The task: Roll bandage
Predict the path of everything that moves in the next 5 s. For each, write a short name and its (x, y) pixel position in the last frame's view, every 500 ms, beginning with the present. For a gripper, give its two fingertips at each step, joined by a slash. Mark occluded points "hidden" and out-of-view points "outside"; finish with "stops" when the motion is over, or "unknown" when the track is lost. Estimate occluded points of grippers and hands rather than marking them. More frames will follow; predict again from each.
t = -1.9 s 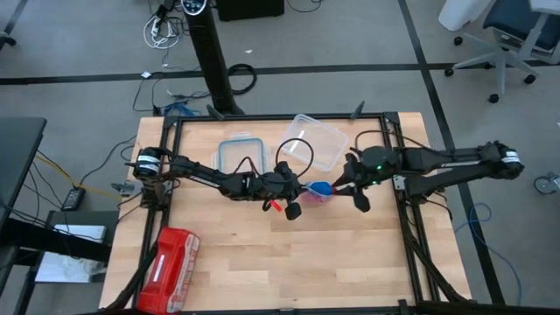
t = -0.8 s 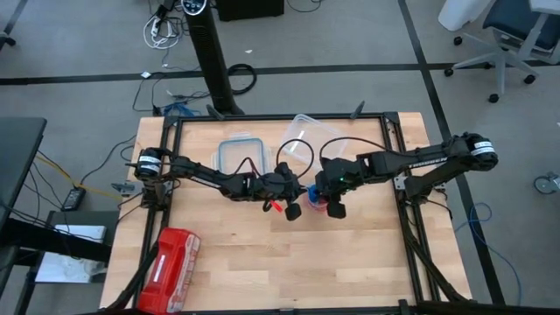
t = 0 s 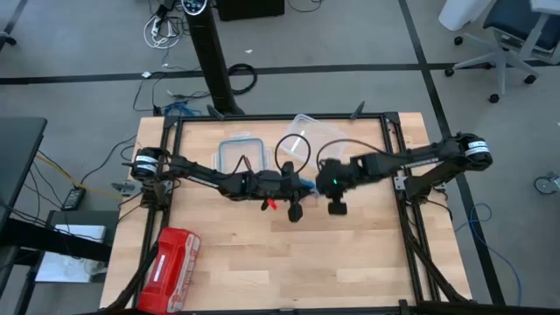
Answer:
clear zip bag with blue top: (307, 187) (309, 190) (311, 191) (319, 195) (329, 218) (331, 213) (334, 212) (334, 212) (334, 210) (339, 214) (345, 219)
red bandage roll: (305, 191) (305, 195) (305, 192) (314, 197) (327, 223) (328, 219) (330, 218) (330, 217) (328, 216) (335, 219) (344, 225)
robot's left gripper: (317, 193)/(317, 193) (317, 196)/(317, 196) (321, 192)/(321, 192) (325, 199)/(325, 199) (334, 211)/(334, 211) (335, 207)/(335, 207) (335, 208)/(335, 208) (335, 208)/(335, 208) (335, 208)/(335, 208) (334, 210)/(334, 210) (336, 214)/(336, 214)
robot's right gripper: (320, 196)/(320, 193) (322, 198)/(322, 195) (319, 199)/(319, 197) (329, 206)/(329, 201) (338, 212)/(337, 204) (346, 218)/(345, 210) (360, 208)/(360, 201) (355, 211)/(355, 203) (349, 208)/(349, 206) (362, 213)/(362, 213) (354, 220)/(354, 220)

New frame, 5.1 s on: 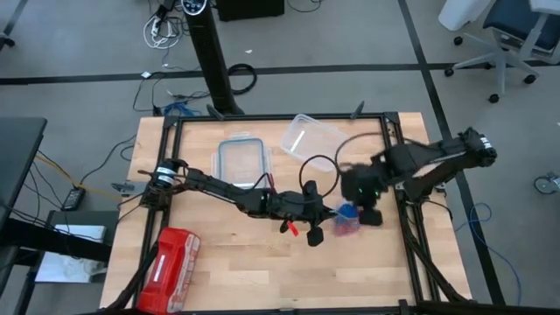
red bandage roll: (346, 226) (346, 221) (346, 217) (346, 214) (347, 215) (345, 217) (333, 221) (333, 220) (336, 219) (336, 217) (335, 213)
robot's right gripper: (355, 210)/(355, 210) (360, 216)/(359, 216) (357, 206)/(357, 206) (357, 210)/(357, 210) (364, 211)/(364, 211) (366, 210)/(365, 209) (354, 214)/(354, 208) (364, 214)/(364, 210) (360, 214)/(361, 209) (353, 220)/(353, 217) (342, 214)/(342, 212)

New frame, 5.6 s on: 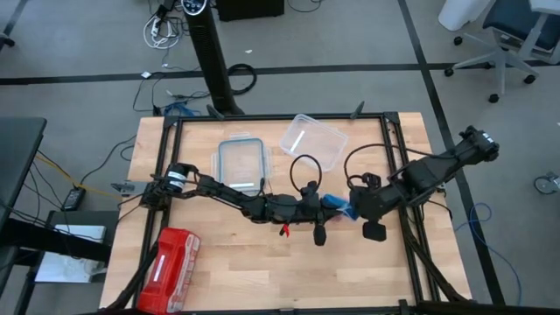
clear zip bag with blue top: (339, 207) (341, 218) (342, 220) (340, 221) (340, 221) (343, 224) (365, 223) (356, 218) (346, 213) (339, 208) (339, 212)
red bandage roll: (333, 209) (339, 222) (338, 224) (334, 226) (335, 226) (339, 227) (368, 219) (360, 213) (351, 209) (344, 206) (344, 208)
robot's left gripper: (345, 211)/(345, 211) (341, 215)/(341, 215) (339, 216)/(339, 216) (340, 218)/(340, 218) (340, 218)/(340, 218) (340, 221)/(340, 221) (343, 212)/(344, 226) (349, 211)/(351, 225) (349, 211)/(350, 225) (343, 214)/(344, 228) (343, 216)/(341, 229)
robot's right gripper: (354, 214)/(354, 213) (350, 212)/(350, 211) (363, 211)/(363, 210) (362, 225)/(363, 217) (356, 225)/(357, 218) (364, 223)/(364, 222) (376, 216)/(376, 216) (366, 213)/(366, 213) (355, 206)/(355, 206) (348, 203)/(348, 203) (349, 206)/(349, 206)

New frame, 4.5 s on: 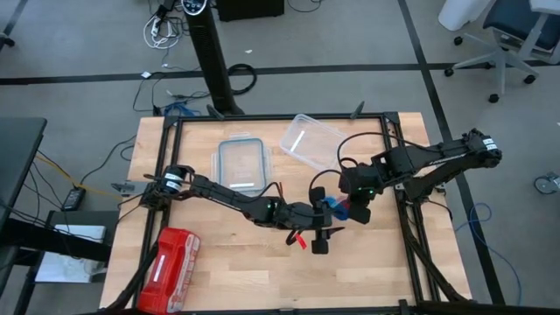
clear zip bag with blue top: (339, 208) (339, 212) (339, 214) (338, 214) (337, 214) (337, 214) (338, 219) (333, 224) stops
red bandage roll: (344, 206) (344, 208) (343, 210) (343, 211) (342, 212) (342, 214) (339, 223) (331, 229) stops
robot's left gripper: (343, 214)/(344, 228) (343, 216)/(341, 229) (340, 214)/(336, 224) (338, 218)/(334, 223) (338, 219)/(335, 221) (336, 219)/(336, 219) (338, 219)/(338, 219) (330, 221)/(330, 221) stops
robot's right gripper: (348, 203)/(348, 203) (349, 206)/(349, 206) (348, 209)/(349, 209) (349, 209)/(349, 209) (347, 212)/(347, 211) (347, 214)/(347, 214) (348, 210)/(348, 207) (344, 212)/(345, 208) (339, 225)/(339, 221) (328, 222)/(328, 219) (331, 217)/(331, 215)

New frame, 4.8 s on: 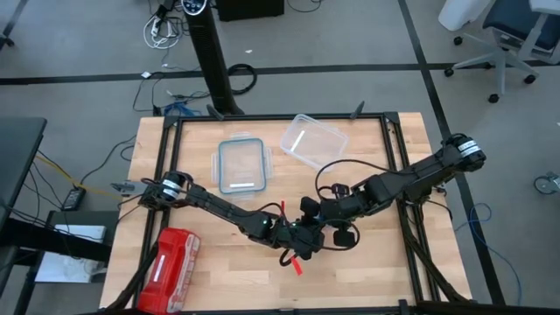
clear zip bag with blue top: (329, 226) (330, 229) (332, 228) (334, 227) (333, 228) (330, 229) (328, 228) (329, 226) (329, 224) (319, 223) (311, 221)
red bandage roll: (329, 230) (330, 233) (330, 233) (331, 233) (330, 233) (328, 234) (326, 233) (326, 231) (326, 229) (311, 224) (300, 219)
robot's right gripper: (327, 221)/(327, 219) (331, 216)/(331, 215) (336, 218)/(336, 217) (347, 221)/(347, 221) (342, 222)/(342, 222) (329, 226)/(329, 226) (327, 225)/(327, 225) (335, 217)/(335, 217) (343, 216)/(343, 216) (326, 225)/(326, 225) (330, 227)/(330, 227)

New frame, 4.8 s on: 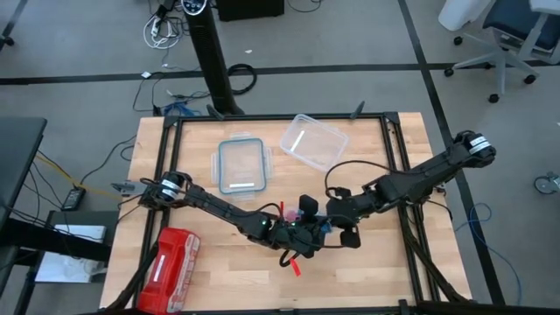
clear zip bag with blue top: (309, 221) (315, 221) (320, 220) (326, 220) (330, 220) stops
red bandage roll: (297, 219) (305, 221) (314, 222) (322, 225) (328, 226) stops
robot's right gripper: (330, 226)/(330, 226) (326, 225)/(326, 225) (327, 218)/(327, 218) (340, 226)/(340, 226) (351, 226)/(351, 226) (359, 223)/(359, 220) (357, 228)/(356, 220) (355, 225)/(354, 217) (353, 224)/(353, 217) (349, 225)/(349, 222) (352, 227)/(352, 226)

